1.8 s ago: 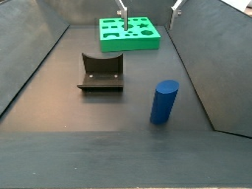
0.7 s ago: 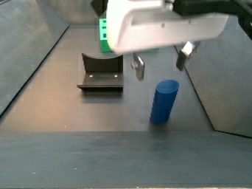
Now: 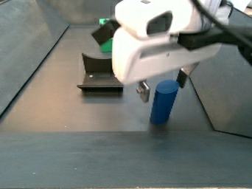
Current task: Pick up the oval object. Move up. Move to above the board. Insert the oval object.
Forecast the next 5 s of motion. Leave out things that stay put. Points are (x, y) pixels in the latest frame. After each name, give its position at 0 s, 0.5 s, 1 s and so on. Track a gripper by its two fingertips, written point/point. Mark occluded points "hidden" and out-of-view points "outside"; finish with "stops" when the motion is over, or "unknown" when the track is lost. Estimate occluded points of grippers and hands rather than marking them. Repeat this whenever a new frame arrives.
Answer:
blue oval peg: (164, 102) (164, 103) (165, 100) (168, 93) (175, 76) (187, 52) (202, 20) hidden hidden hidden hidden
gripper: (147, 99)/(177, 87) (156, 99)/(170, 93) (158, 96)/(172, 91) (158, 93)/(172, 87) (163, 75)/(179, 70) (177, 49)/(193, 45) (194, 13)/(211, 11) outside outside outside outside

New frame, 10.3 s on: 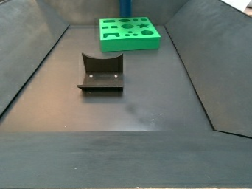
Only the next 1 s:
blue oval peg: (126, 2) (126, 4) (124, 8)
gripper: outside outside (120, 3)/(128, 3)

